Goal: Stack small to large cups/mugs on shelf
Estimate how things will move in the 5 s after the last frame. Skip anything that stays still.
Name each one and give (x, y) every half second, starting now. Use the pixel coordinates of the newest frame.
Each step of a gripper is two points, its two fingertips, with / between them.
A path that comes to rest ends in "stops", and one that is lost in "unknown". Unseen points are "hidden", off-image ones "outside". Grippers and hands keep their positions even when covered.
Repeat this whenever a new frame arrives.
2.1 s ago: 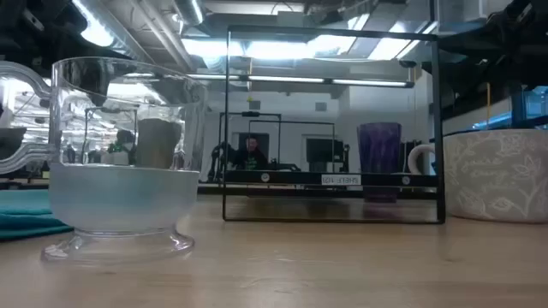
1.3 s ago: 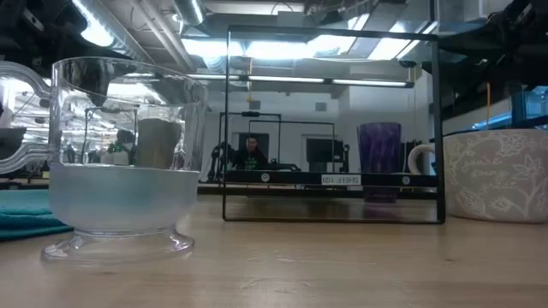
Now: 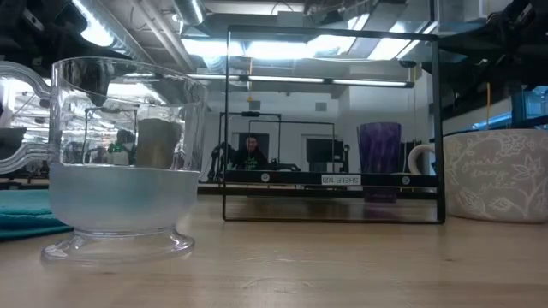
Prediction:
robot's left gripper: (134, 68)/(133, 65) (134, 68)/(133, 65) (134, 68)/(133, 65) (140, 61)/(139, 59) outside outside outside outside outside outside outside
robot's right gripper: (432, 45)/(421, 65) (434, 32)/(423, 54) outside/(434, 21) outside outside outside outside outside outside outside outside

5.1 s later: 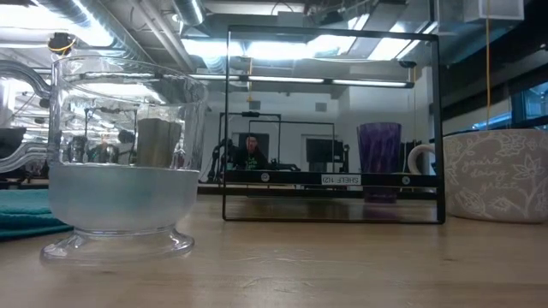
clear footed mug: (118, 157) (118, 157) (118, 157) (118, 157) (118, 157) (120, 157) (123, 158) (126, 158) (143, 89) (163, 2) (247, 2)
robot's left gripper: outside (86, 31)/(86, 30) (82, 62)/(75, 54) outside outside (5, 114)/outside (26, 133)/(22, 117) (35, 130)/(30, 120) (38, 110)/(37, 108) outside outside

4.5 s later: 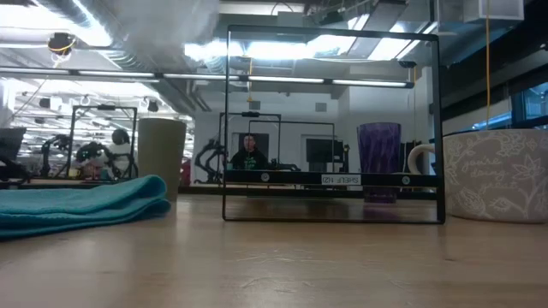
clear footed mug: (163, 2) (247, 2) (306, 25) (324, 77) (331, 100) (321, 119) (317, 130) stops
robot's left gripper: outside outside (269, 3)/(269, 2) (283, 74)/(282, 73) (288, 95)/(288, 95) (285, 103)/(285, 102) (280, 116)/(280, 114) (279, 105)/(280, 102) (256, 63)/(257, 60) (249, 17)/(250, 11) (255, 2)/outside

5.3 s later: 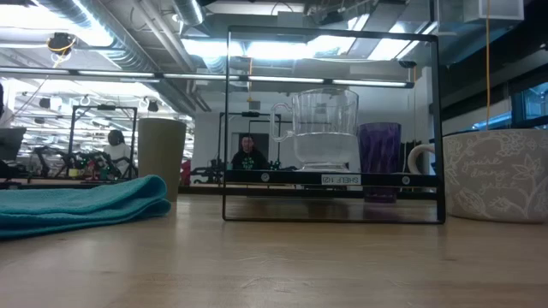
floral ceramic mug: (495, 175) (495, 175) (495, 175) (495, 175) (495, 175) (495, 175) (495, 175) (495, 175) (489, 175) (490, 175) (471, 159)
robot's left gripper: (256, 2)/outside outside outside outside (256, 23)/(255, 18) (255, 26)/(254, 21) (256, 29)/(255, 24) (256, 29)/(255, 24) (257, 29)/(256, 24) (257, 29)/(256, 24) (259, 34)/(258, 29)
robot's right gripper: outside outside outside (447, 15)/(459, 28) (502, 50)/(531, 60) (546, 87)/outside (546, 125)/outside (525, 148)/outside (531, 154)/(544, 157) (533, 155)/(538, 156) (505, 138)/(507, 138)

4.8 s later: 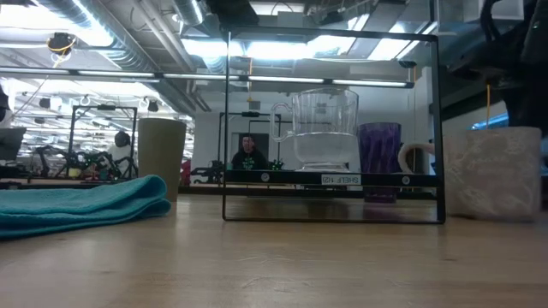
floral ceramic mug: (480, 173) (458, 138) (394, 114) (358, 112) (323, 111) (309, 119) (309, 127) (308, 130) (307, 135) stops
robot's left gripper: (259, 28)/(258, 23) (259, 53)/(259, 48) (259, 60)/(258, 55) (255, 52)/(254, 46) (236, 28)/(236, 21) (222, 19)/(222, 12) (222, 19)/(222, 12) (219, 22)/(220, 14) (219, 22)/(219, 15) (214, 28)/(214, 21) (213, 29)/(213, 22)
robot's right gripper: (517, 150)/(521, 150) (485, 121)/(486, 121) (416, 104)/(417, 105) (352, 102)/(353, 102) (333, 103)/(333, 104) (323, 116)/(324, 116) (328, 122)/(329, 123) (327, 122)/(328, 122) (326, 120)/(329, 122) (326, 120)/(329, 122) (331, 121)/(334, 123)

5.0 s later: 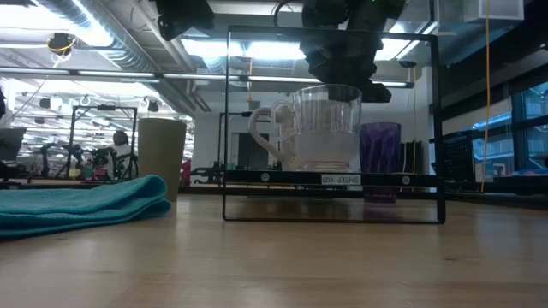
tall beige cup: (160, 163) (160, 163) (160, 163) (160, 163) (160, 163) (160, 163) (161, 163) (165, 158) (169, 154) (207, 125) (265, 92)
robot's left gripper: (213, 29)/(213, 22) (213, 29)/(213, 22) (214, 30)/(214, 24) (208, 48)/(209, 43) (170, 89)/(176, 83) (166, 124)/(173, 121) (172, 126)/(178, 123) (175, 137)/(179, 135) (176, 137)/(177, 137) (223, 73)/(223, 73) (275, 73)/(275, 73)
robot's right gripper: (331, 121)/(334, 123) (337, 109)/(340, 112) (339, 80)/(342, 82) (346, 69)/(348, 71) (357, 60)/(367, 65) (362, 67)/(373, 72) (363, 67)/(374, 72) (364, 68)/(375, 72) (364, 68)/(375, 72) (364, 68)/(375, 72) (391, 55)/(404, 60)

